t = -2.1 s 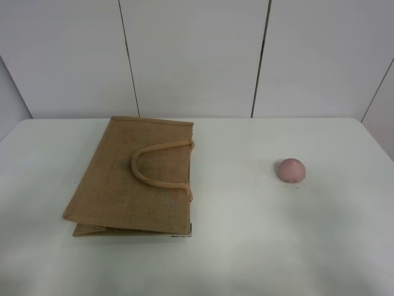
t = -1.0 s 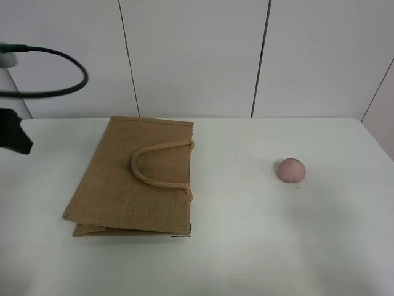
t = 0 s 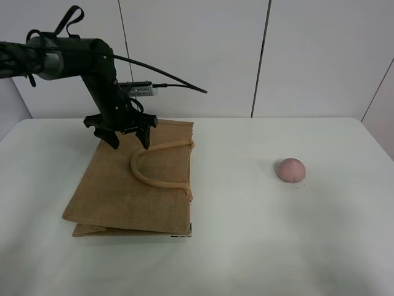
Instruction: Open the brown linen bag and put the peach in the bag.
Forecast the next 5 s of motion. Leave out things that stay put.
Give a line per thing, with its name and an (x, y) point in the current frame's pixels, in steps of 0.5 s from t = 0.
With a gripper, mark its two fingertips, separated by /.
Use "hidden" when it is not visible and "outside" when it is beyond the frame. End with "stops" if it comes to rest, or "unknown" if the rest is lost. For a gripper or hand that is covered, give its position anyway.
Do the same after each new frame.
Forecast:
brown linen bag: (136, 177) (136, 178) (137, 179) (137, 177) (136, 173) (133, 166) stops
pink peach: (291, 170) (291, 170) (291, 170) (291, 170) (291, 170) (291, 170) (291, 170) (291, 170) (291, 170) (291, 170) (268, 141)
left gripper: (116, 149)/(147, 149) (117, 162)/(147, 163) (125, 173)/(145, 174) (128, 149)/(135, 149) (118, 94)/(125, 94) (107, 63)/(114, 65) (104, 57)/(111, 59) (104, 57)/(111, 59) (104, 57)/(111, 59) (104, 57)/(111, 59) (103, 55)/(110, 56)
right gripper: outside outside outside outside outside outside (323, 164)/(372, 158) (304, 162)/(348, 158) (282, 164)/(318, 162) (276, 174)/(306, 169) (260, 143)/(281, 138)

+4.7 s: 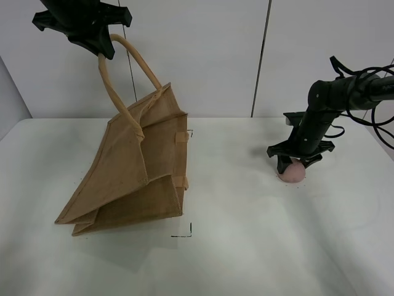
pink peach: (291, 170) (255, 125) (215, 95) (157, 140) hidden (133, 160) stops
left gripper: (104, 57)/(111, 59) (102, 53)/(109, 55) (100, 49)/(107, 51) stops
right gripper: (280, 173)/(304, 168) (248, 126)/(268, 121) (211, 94)/(225, 90) (149, 140)/(161, 135) (130, 158)/(141, 153) (136, 161)/(147, 155) (189, 148)/(212, 141) (247, 136)/(281, 131) (285, 141)/(323, 139) (321, 166)/(371, 163) outside

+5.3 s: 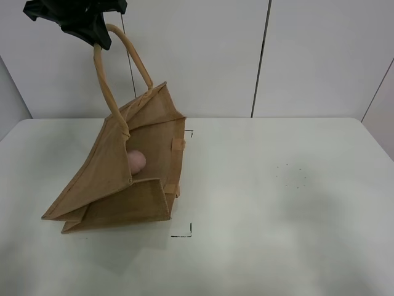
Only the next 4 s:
brown linen bag: (126, 166) (126, 166) (127, 170) (127, 177) stops
left gripper: (100, 48)/(107, 50) (100, 48)/(107, 50) (116, 73)/(123, 75) (133, 117)/(146, 118) (121, 136)/(148, 138) (69, 127)/(98, 126) (39, 126)/(70, 125) (0, 164)/(20, 162) outside

